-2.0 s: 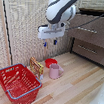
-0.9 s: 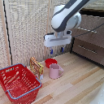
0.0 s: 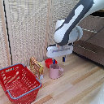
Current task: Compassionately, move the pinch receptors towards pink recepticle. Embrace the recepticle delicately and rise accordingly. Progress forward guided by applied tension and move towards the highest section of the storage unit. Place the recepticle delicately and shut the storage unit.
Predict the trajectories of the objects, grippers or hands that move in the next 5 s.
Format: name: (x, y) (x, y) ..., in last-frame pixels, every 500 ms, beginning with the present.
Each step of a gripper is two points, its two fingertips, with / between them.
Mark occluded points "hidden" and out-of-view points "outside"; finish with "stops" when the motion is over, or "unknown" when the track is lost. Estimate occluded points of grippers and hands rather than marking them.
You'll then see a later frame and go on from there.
pink mug: (55, 71) (55, 71) (55, 71) (55, 71) (55, 71) (55, 69) (55, 63) (55, 53) (55, 43) (56, 29) (59, 15)
gripper: (64, 60)/(55, 62) (64, 63)/(56, 65) (64, 67)/(56, 68) (63, 68)/(56, 70) (60, 70)/(58, 70) (59, 69)/(59, 69) (60, 61)/(59, 61) (59, 52)/(58, 52) (58, 42)/(58, 42) (59, 30)/(59, 30) (62, 15)/(62, 15)

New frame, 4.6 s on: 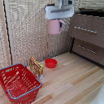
pink mug: (56, 26) (60, 12) (64, 1) (72, 0) (82, 0) (90, 2) (92, 7) hidden hidden hidden hidden
gripper: (60, 27)/(59, 27) (63, 12)/(63, 12) outside outside outside outside (100, 5)/(99, 5) (97, 11)/(97, 11) (97, 5)/(90, 7) (96, 0)/(85, 4) outside/(82, 3)

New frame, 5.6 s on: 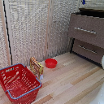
brown drawer with metal handle: (88, 29) (88, 29) (88, 29) (88, 29) (88, 29) (88, 29) (88, 29) (88, 29) (89, 28) (91, 27) (92, 26)
gripper: outside/(86, 2) outside/(82, 8) (87, 8)/(77, 16) (86, 11)/(77, 20) (85, 14)/(77, 24) (83, 18)/(77, 28) (84, 21)/(79, 30) (85, 24)/(81, 33) (85, 28)/(84, 32) (87, 27)/(87, 29) (92, 26)/(92, 27)

